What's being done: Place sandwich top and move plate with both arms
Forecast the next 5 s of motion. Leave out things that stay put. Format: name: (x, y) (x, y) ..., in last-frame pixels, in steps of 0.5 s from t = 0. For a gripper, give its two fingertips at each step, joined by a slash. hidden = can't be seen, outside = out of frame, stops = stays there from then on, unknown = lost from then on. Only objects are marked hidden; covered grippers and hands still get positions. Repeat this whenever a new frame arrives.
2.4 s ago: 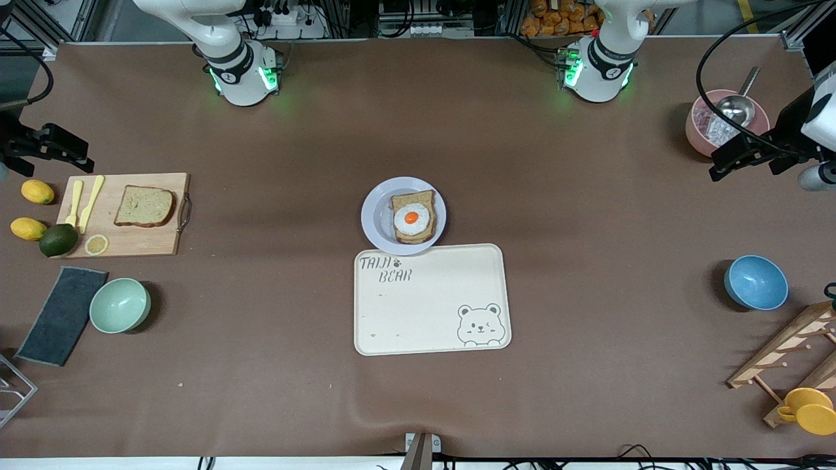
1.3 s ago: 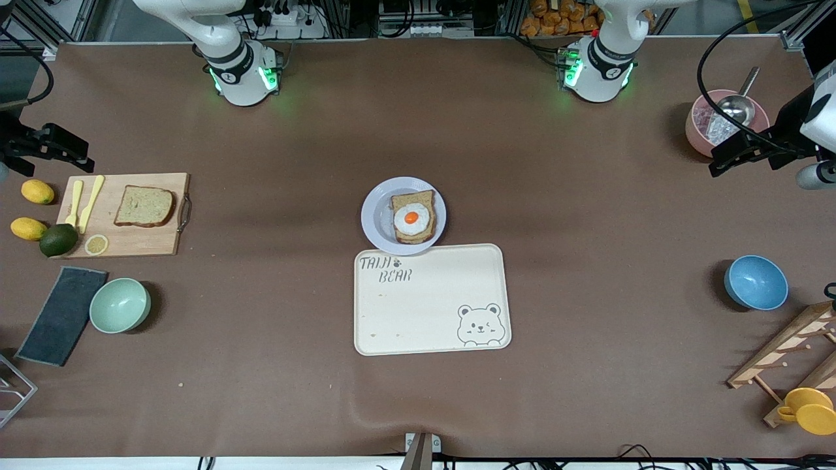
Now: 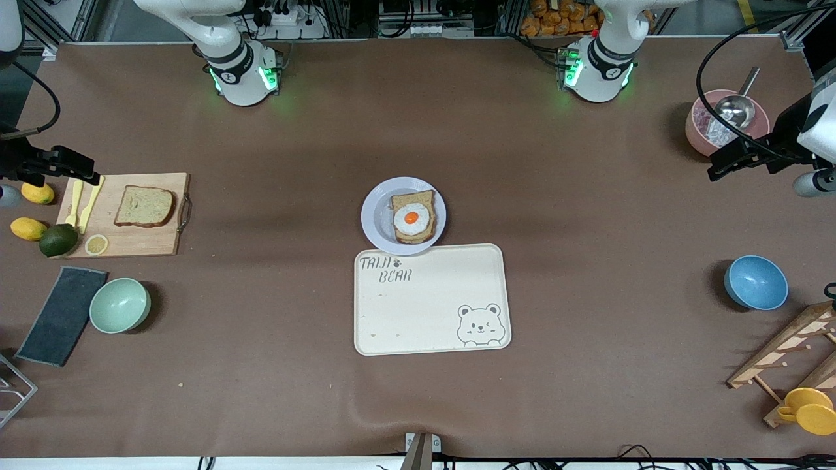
plain bread slice: (145, 206) (145, 206) (145, 206) (145, 206) (145, 206) (145, 206) (145, 206) (145, 206) (146, 207) (151, 211) (176, 215)
robot's left gripper: (713, 176)/(766, 169) (711, 180)/(764, 173) (703, 186)/(755, 179) (703, 186)/(755, 180) (704, 187)/(756, 180) (702, 193)/(754, 187) stops
robot's right gripper: (44, 182)/(96, 180) (35, 191)/(83, 189) (41, 214)/(79, 210) (55, 214)/(85, 213) (85, 219)/(105, 219) (101, 219)/(117, 218) (107, 217)/(119, 216) (118, 216)/(127, 216) (120, 217)/(125, 216) (121, 219)/(122, 219) (126, 224)/(128, 224)

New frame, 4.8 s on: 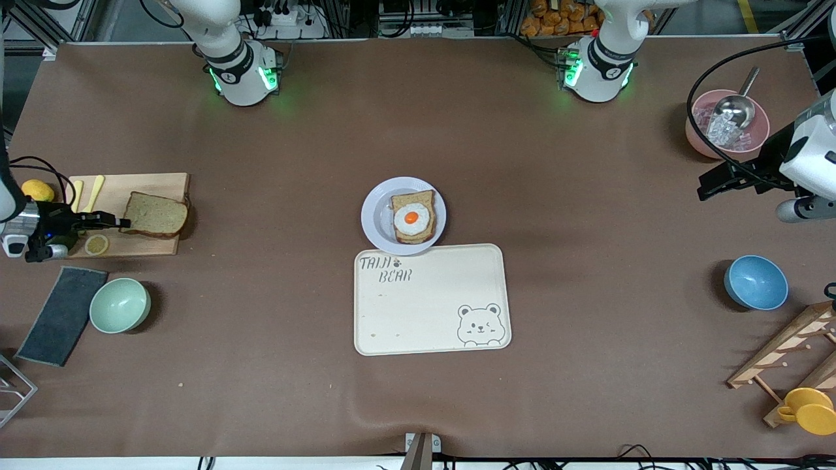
plain bread slice: (155, 215) (208, 215) (260, 215) (317, 215) (390, 215) (403, 216) stops
robot's right gripper: (126, 224)/(127, 223) (144, 230)/(146, 229) (207, 231)/(208, 231) (288, 228)/(289, 228) (366, 226)/(368, 226) (384, 228)/(386, 227) (383, 224)/(385, 224) (371, 227)/(392, 226) (333, 233)/(361, 230) (247, 245)/(279, 241) (174, 249)/(211, 244)

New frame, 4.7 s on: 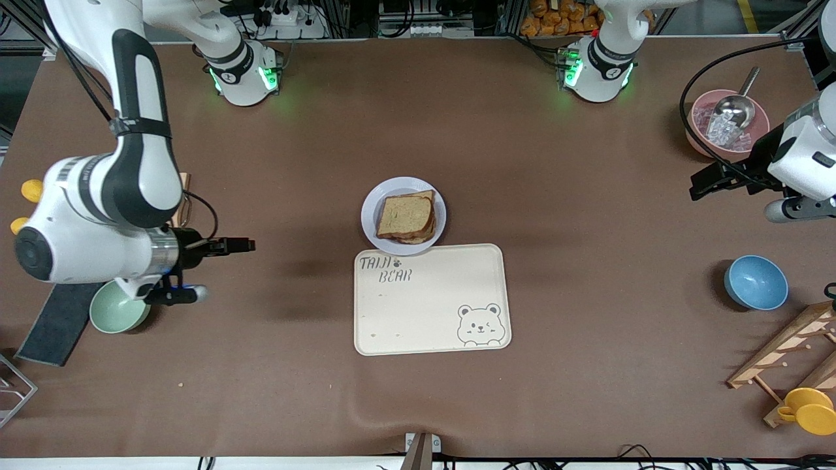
robot's left gripper: (694, 195)/(746, 190) (671, 202)/(719, 198) (581, 244)/(614, 241) (517, 241)/(542, 236) (498, 229)/(511, 227) (478, 223)/(486, 223) (464, 213)/(470, 218) (453, 210)/(458, 216) (448, 211)/(452, 217) (447, 212)/(450, 217) (441, 212)/(445, 218)
robot's right gripper: (218, 248)/(252, 245) (142, 239)/(180, 229) (55, 216)/(103, 202) (36, 193)/(86, 178) (21, 143)/(77, 133) (15, 139)/(72, 129) (19, 150)/(75, 141) (21, 158)/(76, 150) stops

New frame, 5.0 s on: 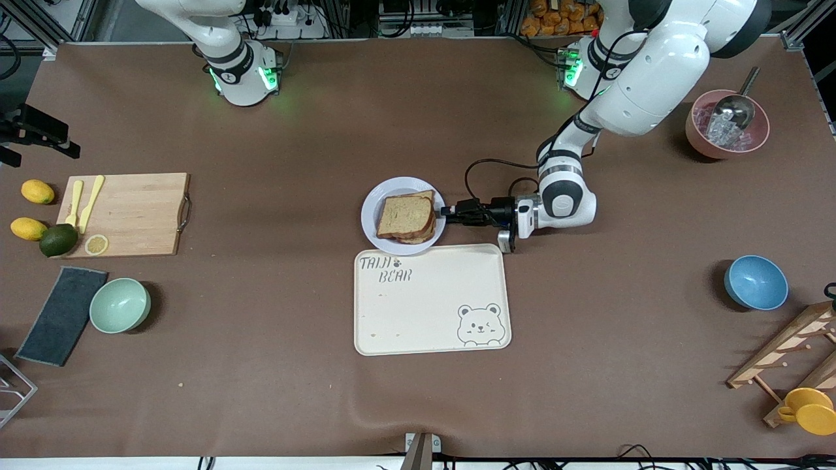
plain bread slice: (405, 217) (405, 217) (405, 217) (404, 217) (405, 219) (404, 221) (398, 222) (389, 224) (393, 236) (427, 268) (458, 293)
white round plate: (404, 215) (404, 215) (404, 215) (403, 215) (402, 215) (402, 215) (397, 217) (389, 219) (391, 232) (421, 264) (449, 287)
bread slice with fried egg: (413, 217) (413, 217) (413, 217) (412, 217) (411, 217) (411, 217) (407, 218) (399, 220) (402, 231) (432, 260) (460, 282)
robot's left gripper: (441, 212)/(445, 218) (441, 212)/(444, 217) (440, 212)/(442, 217) (435, 214)/(438, 218) (437, 216)/(437, 217) (437, 217)/(437, 217) (433, 218)/(434, 219) (423, 218)/(424, 219) (427, 228)/(427, 229) (462, 258)/(462, 259) (495, 280)/(495, 280)

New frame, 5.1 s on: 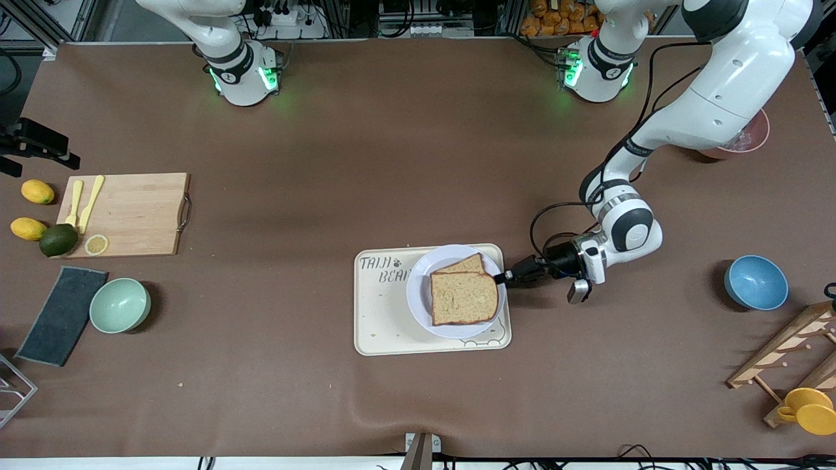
robot's left gripper: (497, 282)/(497, 282) (499, 289)/(499, 290) (494, 289)/(494, 289) (492, 289)/(492, 290) (493, 289)/(493, 291) (504, 291)/(505, 292) (518, 285)/(518, 286) (547, 276)/(548, 277) (597, 262)/(604, 264) (674, 232)/(701, 236) (727, 216)/(786, 219)

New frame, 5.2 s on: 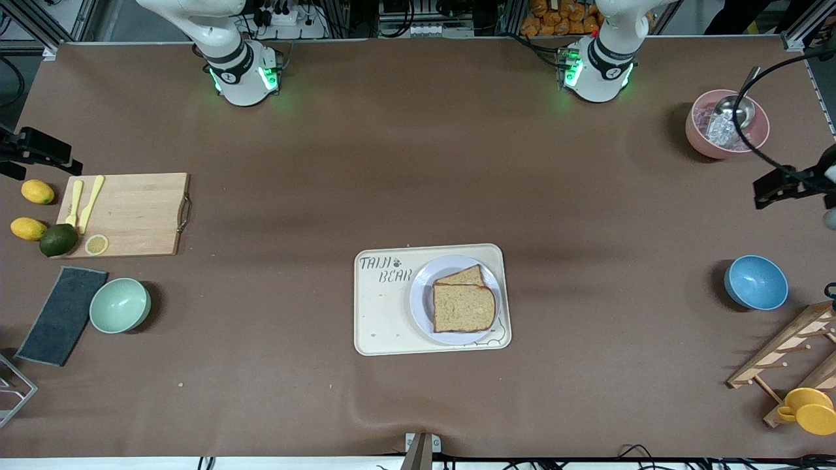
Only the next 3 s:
robot's left gripper: (759, 204)/(823, 203) (767, 179)/(830, 176) (751, 167)/(809, 164) (707, 160)/(762, 158) stops

